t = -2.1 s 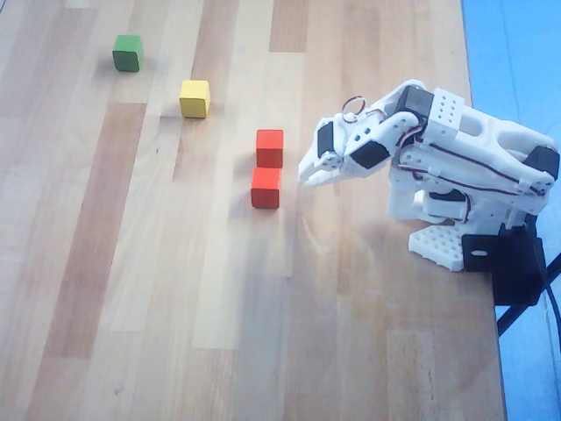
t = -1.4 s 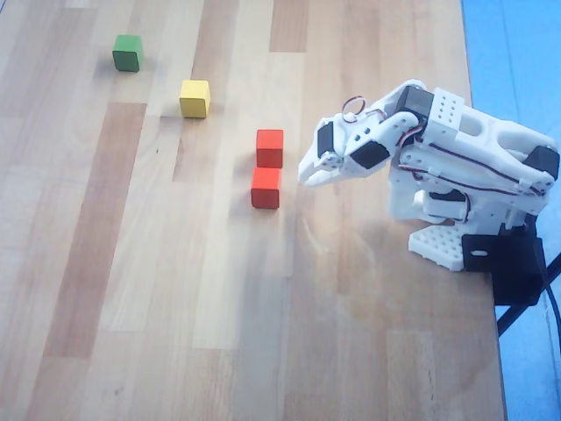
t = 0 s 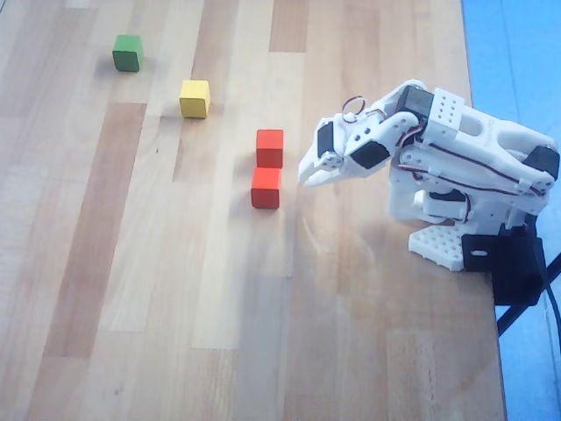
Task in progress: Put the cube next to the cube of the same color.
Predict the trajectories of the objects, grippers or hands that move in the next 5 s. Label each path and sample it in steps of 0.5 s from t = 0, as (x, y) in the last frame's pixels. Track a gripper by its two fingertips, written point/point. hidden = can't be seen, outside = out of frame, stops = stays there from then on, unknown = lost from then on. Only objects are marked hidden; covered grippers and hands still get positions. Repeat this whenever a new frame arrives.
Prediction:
red cube: (266, 188) (266, 188) (266, 188) (266, 188) (266, 188) (266, 188) (266, 188) (266, 188) (263, 184) (253, 166) (239, 113)
white robot gripper: (299, 181)/(305, 185) (299, 181)/(305, 185) (294, 159)/(300, 164) (273, 129)/(296, 136) (243, 103)/(294, 113) (234, 131)/(300, 144) (235, 173)/(288, 177) (236, 183)/(289, 188) (239, 194)/(290, 194) (231, 178)/(270, 179) (218, 128)/(256, 129)

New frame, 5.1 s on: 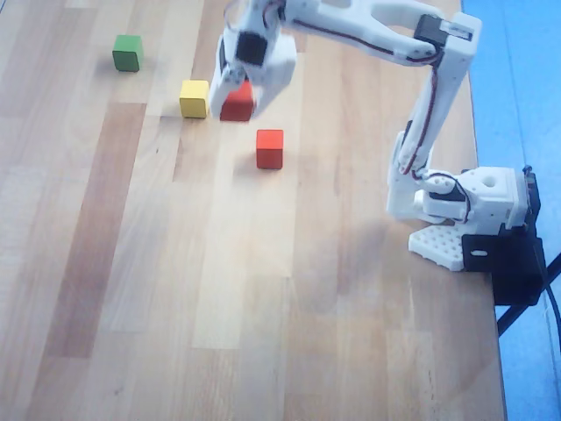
red cube: (237, 101) (258, 70) (275, 109) (271, 114) (273, 123) stops
white robot gripper: (216, 116)/(253, 118) (238, 82)/(272, 88) (256, 121)/(289, 125) (251, 126)/(285, 131) (250, 134)/(288, 141) (238, 127)/(286, 136) (235, 96)/(275, 104) (238, 74)/(267, 82) (265, 98)/(272, 103) (290, 151)/(297, 155) (305, 183)/(312, 186)

